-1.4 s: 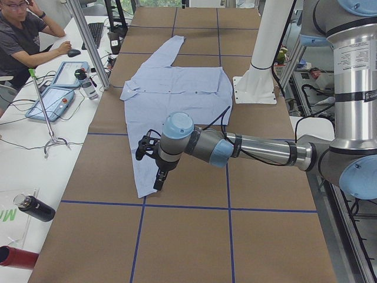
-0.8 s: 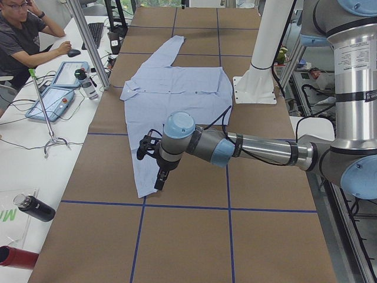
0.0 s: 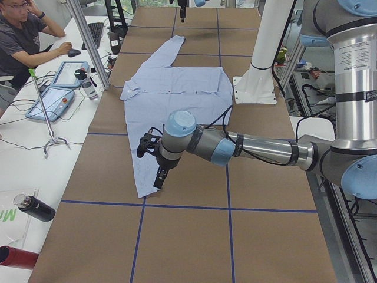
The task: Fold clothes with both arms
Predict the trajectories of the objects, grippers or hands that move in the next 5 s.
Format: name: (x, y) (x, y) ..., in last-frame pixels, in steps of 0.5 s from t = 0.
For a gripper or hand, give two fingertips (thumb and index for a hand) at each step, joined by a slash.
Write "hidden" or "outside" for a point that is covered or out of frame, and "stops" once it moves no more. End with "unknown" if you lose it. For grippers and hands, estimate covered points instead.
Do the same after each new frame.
hand on the left: (27, 6)/(25, 1) (30, 22)/(30, 20) (34, 37)/(35, 40) (37, 50)/(39, 56) (39, 53)/(39, 59) (40, 55)/(40, 61) (41, 55)/(40, 61) (41, 54)/(41, 61) (43, 53)/(43, 59) (45, 49)/(46, 54) (48, 45)/(50, 49)
hand on the right: (70, 43)/(72, 47) (57, 43)/(59, 47) (44, 44)/(47, 48) (33, 48)/(36, 52) (29, 65)/(32, 69) (28, 74)/(31, 77) (28, 74)/(31, 77) (28, 74)/(31, 77) (26, 74)/(29, 77) (23, 74)/(25, 78) (20, 74)/(21, 78)
robot's right gripper: (184, 22)/(185, 17) (182, 31)/(186, 28) (181, 36)/(187, 33) (182, 40)/(188, 37) (184, 38)/(189, 35) (183, 37)/(188, 35) (181, 38)/(186, 36) (181, 38)/(185, 36) (183, 38)/(183, 37) (179, 33)/(179, 33) (165, 39)/(165, 39)

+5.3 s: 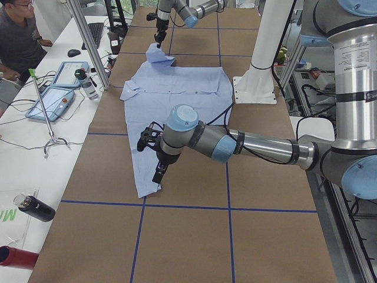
hand on the right: (18, 74)/(18, 78) (17, 73)/(17, 78) (19, 66)/(17, 69) (23, 53)/(19, 53) (27, 41)/(20, 39) (30, 43)/(23, 40) stops
robot's left gripper: (156, 181)/(164, 162) (156, 180)/(164, 162) (156, 179)/(164, 161) (156, 180)/(164, 161) (152, 182)/(161, 163) (130, 193)/(139, 175) (131, 190)/(137, 174) (142, 194)/(145, 181) (142, 195)/(145, 184) (142, 197)/(144, 187) (142, 196)/(144, 187)
robot's right gripper: (159, 49)/(159, 49) (157, 66)/(157, 66) (158, 79)/(158, 79) (156, 84)/(159, 82) (151, 79)/(158, 76) (157, 62)/(164, 59) (164, 53)/(171, 51) stops

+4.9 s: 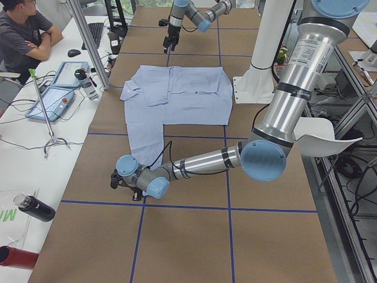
light blue shirt: (169, 108) (169, 108) (170, 107) (171, 104) (173, 101) (175, 97) stops
robot's left gripper: (142, 196)/(144, 187) (143, 193)/(144, 191) (141, 185)/(141, 185) (137, 152)/(137, 152) (145, 102)/(145, 102) (155, 73)/(155, 73) (158, 60)/(158, 60) (162, 58)/(162, 58) (165, 60)/(162, 55) (169, 67)/(164, 54) (173, 80)/(169, 66)
robot's right gripper: (166, 53)/(172, 51) (166, 54)/(172, 51) (166, 54)/(172, 51) (167, 49)/(174, 47) (169, 41)/(174, 39) (170, 38)/(175, 35) (169, 38)/(174, 35) (169, 38)/(174, 35) (169, 37)/(175, 35) (181, 47)/(188, 45) (206, 60)/(213, 57)

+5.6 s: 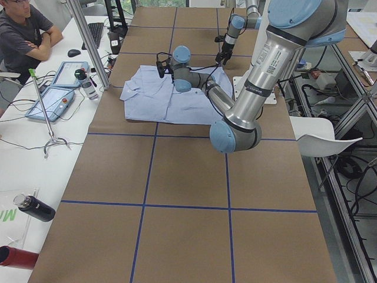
robot's left gripper: (173, 83)/(169, 69) (173, 83)/(169, 69) (173, 83)/(169, 69) (173, 83)/(169, 69) (173, 83)/(169, 69) (174, 86)/(170, 72) (180, 97)/(175, 83) (201, 118)/(196, 105) (220, 126)/(213, 114) (226, 126)/(220, 116) (227, 125)/(222, 117)

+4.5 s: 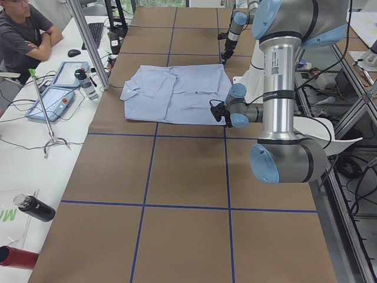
light blue shirt: (177, 94) (177, 94) (177, 94) (178, 93) (181, 91) (178, 91) (170, 93) (166, 92) (163, 92) (161, 93) (159, 95)
robot's left gripper: (226, 126)/(220, 116) (227, 125)/(222, 117) (226, 121)/(224, 120) (227, 114)/(227, 114) (231, 105)/(231, 104) (226, 95)/(226, 95) (197, 95)/(197, 95) (175, 97)/(175, 97) (163, 100)/(162, 100) (150, 108)/(150, 107) (139, 113)/(139, 113)
robot's right gripper: (224, 64)/(224, 64) (224, 64)/(224, 64) (224, 64)/(224, 64) (224, 63)/(224, 63) (228, 55)/(228, 55) (222, 50)/(222, 50) (202, 50)/(202, 50) (184, 44)/(184, 44) (173, 43)/(173, 43) (163, 50)/(163, 50) (156, 55)/(156, 55)

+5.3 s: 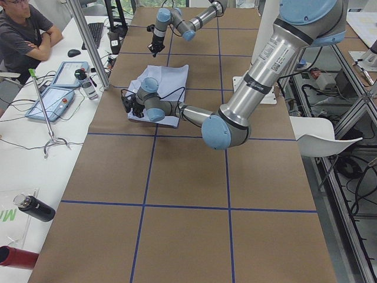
robot's left gripper: (134, 114)/(134, 114) (129, 113)/(126, 105) (129, 108)/(124, 92) (128, 113)/(126, 98) (129, 115)/(126, 99) stops
robot's right gripper: (155, 57)/(155, 57) (154, 57)/(154, 57) (165, 59)/(169, 58) (177, 61)/(186, 60) (180, 65)/(189, 64) (182, 67)/(191, 66) (185, 68)/(190, 67) (192, 64)/(192, 64) (207, 61)/(207, 61) (195, 64)/(197, 64) (188, 66)/(196, 65)

